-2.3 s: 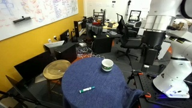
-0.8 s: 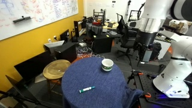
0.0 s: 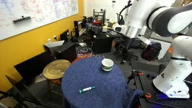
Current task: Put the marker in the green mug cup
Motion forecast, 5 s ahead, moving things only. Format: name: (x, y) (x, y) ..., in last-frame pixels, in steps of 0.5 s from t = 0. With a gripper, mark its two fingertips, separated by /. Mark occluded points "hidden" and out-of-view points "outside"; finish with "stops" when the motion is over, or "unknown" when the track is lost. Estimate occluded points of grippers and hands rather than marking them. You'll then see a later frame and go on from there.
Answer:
gripper: (115, 55)/(121, 63) (109, 60)/(116, 69) (109, 62)/(115, 71) (109, 63)/(114, 71) (105, 65)/(110, 73) (99, 70)/(104, 77) (93, 75)/(98, 83) (89, 77)/(93, 86) (87, 80)/(90, 88) (85, 81)/(88, 90) (84, 83)/(86, 90)

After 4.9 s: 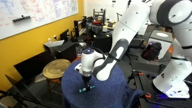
green and white marker: (87, 89) (87, 89) (86, 88) (86, 86) (87, 80) (92, 74) (99, 67) (106, 60) (109, 54) (109, 51) (108, 49)
gripper: (85, 82)/(87, 90) (84, 85)/(86, 90) (84, 87)/(85, 89) (84, 85)/(84, 87) (84, 79)/(85, 81) (89, 73)/(89, 75) (94, 67)/(94, 69) (103, 59)/(103, 61) (107, 52)/(107, 54) (107, 49)/(107, 51) (105, 47)/(105, 49)

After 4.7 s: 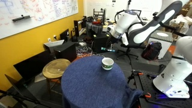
green and white marker: (108, 50) (108, 48) (107, 49) (106, 49) (105, 51) (105, 53) (105, 56) (106, 61) stops
gripper: (106, 49)/(106, 50) (106, 47)/(105, 48) (105, 48)/(105, 49) (104, 48)/(104, 49) (103, 49)/(103, 51) (104, 52)/(103, 53) (104, 54)/(103, 56) (104, 55)/(103, 58) (105, 53)/(103, 60) (106, 53)/(103, 60) (106, 51)/(104, 58)

